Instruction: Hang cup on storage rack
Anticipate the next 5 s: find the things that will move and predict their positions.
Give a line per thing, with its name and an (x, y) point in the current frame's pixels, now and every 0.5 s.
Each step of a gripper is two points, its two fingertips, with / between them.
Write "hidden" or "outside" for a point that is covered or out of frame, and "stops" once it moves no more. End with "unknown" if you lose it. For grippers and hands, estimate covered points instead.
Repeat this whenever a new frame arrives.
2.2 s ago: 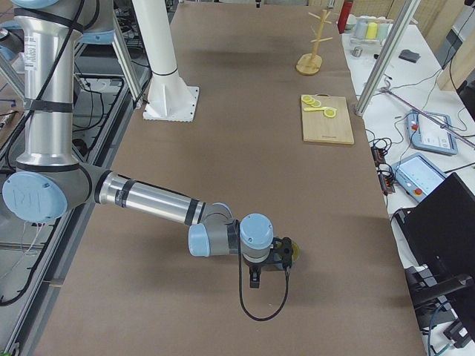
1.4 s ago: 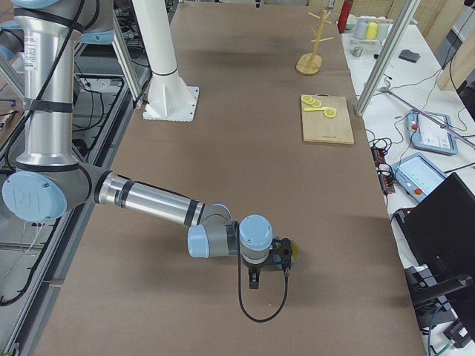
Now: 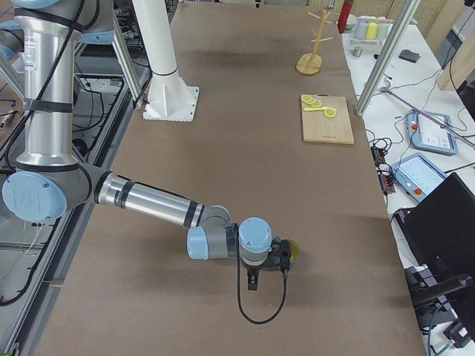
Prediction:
dark teal cup with yellow interior: (288, 255) (287, 255) (287, 255) (286, 256) (285, 256) (281, 223) (276, 162) (267, 133) (258, 109) (251, 94) (251, 95)
robot's left gripper: (259, 3)/(257, 8) (260, 3)/(258, 8) (260, 3)/(258, 8) (261, 3)/(259, 8) (262, 3)/(259, 8) (262, 3)/(259, 8) (265, 3)/(261, 8) (269, 9)/(262, 13) (273, 14)/(264, 18) (275, 27)/(265, 30) (274, 51)/(263, 53)
robot's right gripper: (254, 255)/(253, 282) (258, 250)/(258, 277) (287, 245)/(289, 271) (287, 251)/(290, 277) (281, 258)/(283, 275) (289, 244)/(289, 245) (280, 176)/(280, 177) (261, 123)/(260, 124) (250, 100)/(249, 101) (247, 96)/(247, 97) (251, 88)/(245, 97)

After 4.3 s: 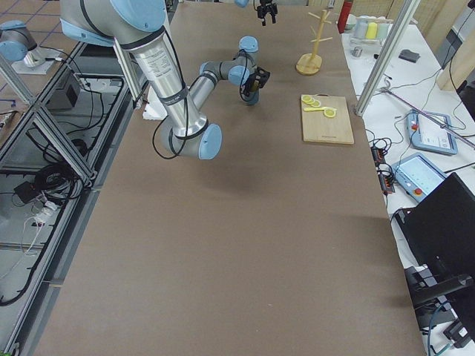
dark teal cup with yellow interior: (252, 94) (251, 94) (251, 95) (251, 95) (251, 95) (251, 95) (251, 95) (251, 95) (251, 95) (251, 94) (262, 87)
robot's left gripper: (273, 22)/(264, 25) (276, 40)/(266, 42) (264, 64)/(252, 66) (255, 75)/(241, 77) (252, 82)/(240, 85) (253, 86)/(242, 88) (256, 87)/(245, 89) (256, 85)/(245, 87) (253, 88)/(244, 89) (250, 89)/(244, 90) (253, 86)/(250, 87)
robot's right gripper: (248, 97)/(248, 97) (248, 92)/(245, 97) (259, 88)/(252, 102) (267, 114)/(263, 131) (270, 154)/(270, 172) (268, 172)/(268, 191) stops

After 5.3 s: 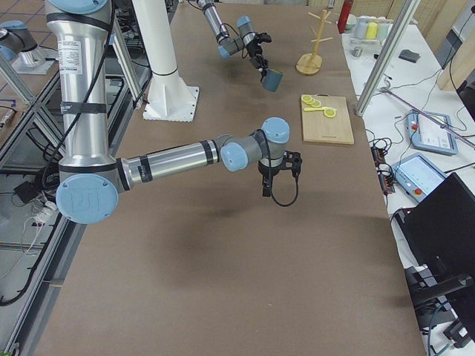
dark teal cup with yellow interior: (272, 80) (293, 61) (314, 42) (329, 29) (334, 25) (333, 25) (332, 24) (331, 25) (329, 26) stops
robot's left gripper: (262, 80)/(260, 80) (283, 60)/(283, 59) (305, 37)/(306, 35) (320, 29)/(323, 26) (326, 23)/(329, 19) (327, 23)/(329, 19) (328, 20)/(330, 16) (325, 21)/(327, 18) (323, 22)/(326, 18) (322, 23)/(325, 18) (314, 25)/(326, 10)
robot's right gripper: (266, 174)/(266, 194) (262, 184)/(261, 205) (259, 194)/(258, 215) (256, 197)/(256, 219) (255, 198)/(254, 220) (255, 197)/(254, 219) (255, 196)/(254, 218) (255, 193)/(254, 215) (256, 190)/(255, 212) stops

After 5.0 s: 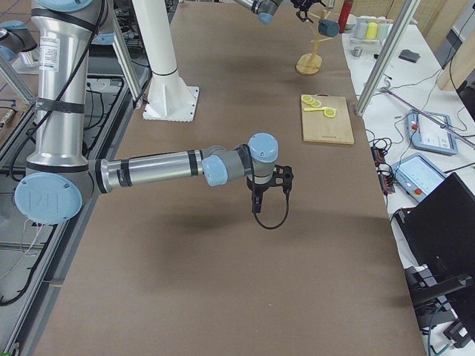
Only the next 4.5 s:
robot's left gripper: (314, 25)/(326, 10) (309, 18)/(318, 4) (305, 6)/(308, 3) outside outside outside outside/(274, 2) outside/(263, 4) (262, 1)/(259, 6) (262, 1)/(260, 6)
robot's right gripper: (257, 187)/(256, 209) (258, 188)/(257, 210) (259, 187)/(257, 209) (259, 186)/(258, 209) (260, 189)/(259, 211) (260, 197)/(260, 221) (255, 218)/(255, 244) (246, 236)/(247, 263) (242, 240)/(242, 267) (241, 241)/(241, 268)

